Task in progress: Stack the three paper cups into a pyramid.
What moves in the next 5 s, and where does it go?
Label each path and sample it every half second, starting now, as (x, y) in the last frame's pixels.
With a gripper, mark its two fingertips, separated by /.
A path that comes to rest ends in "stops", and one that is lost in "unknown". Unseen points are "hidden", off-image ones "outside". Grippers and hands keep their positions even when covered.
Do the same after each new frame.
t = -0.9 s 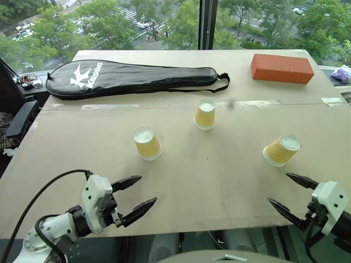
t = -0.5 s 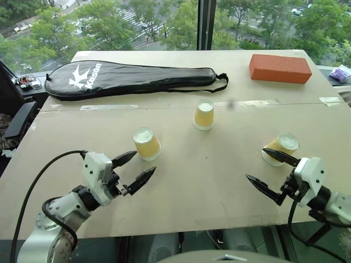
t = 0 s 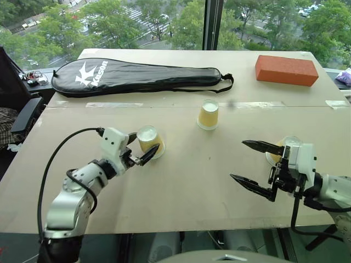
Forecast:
yellow paper cup: (151, 142) (166, 141) (198, 142) (187, 145) (182, 145) stops
yellow paper cup: (208, 115) (208, 115) (208, 115) (208, 115) (205, 115) (205, 114) (224, 111) (216, 137) (208, 149) (206, 152) (206, 152)
left gripper: (142, 132)/(160, 144) (160, 133)/(174, 140) (194, 133)/(206, 144) (182, 134)/(197, 151) (158, 141)/(173, 161) (149, 152)/(166, 173) (151, 155)/(167, 177) (149, 160)/(160, 184) (145, 165)/(155, 189) (147, 163)/(157, 188) (153, 160)/(162, 186)
right gripper: (241, 142)/(229, 174) (248, 147)/(233, 177) (252, 146)/(234, 173) (250, 133)/(230, 158) (228, 109)/(210, 127) (214, 102)/(200, 112) (232, 97)/(219, 110) (224, 122)/(212, 137) (213, 135)/(203, 152) (217, 136)/(204, 161) (242, 127)/(227, 150)

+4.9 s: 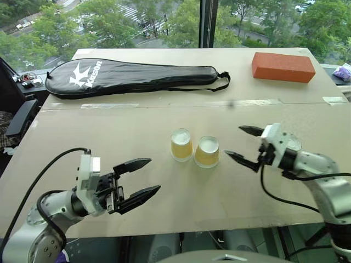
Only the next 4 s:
yellow paper cup: (281, 150) (280, 150) (279, 149) (280, 150) (283, 150) (282, 145) (225, 136) (200, 131) (199, 130)
left gripper: (152, 159)/(161, 185) (156, 162)/(164, 190) (161, 164)/(166, 194) (164, 165)/(169, 197) (165, 164)/(169, 196) (165, 164)/(170, 195) (157, 169)/(166, 199) (152, 171)/(163, 199) (153, 167)/(166, 192)
right gripper: (238, 127)/(224, 151) (259, 128)/(241, 146) (281, 129)/(259, 141) (298, 129)/(273, 137) (296, 132)/(275, 139) (293, 133)/(275, 140) (231, 119)/(219, 135) (203, 111)/(193, 138) (217, 111)/(207, 140)

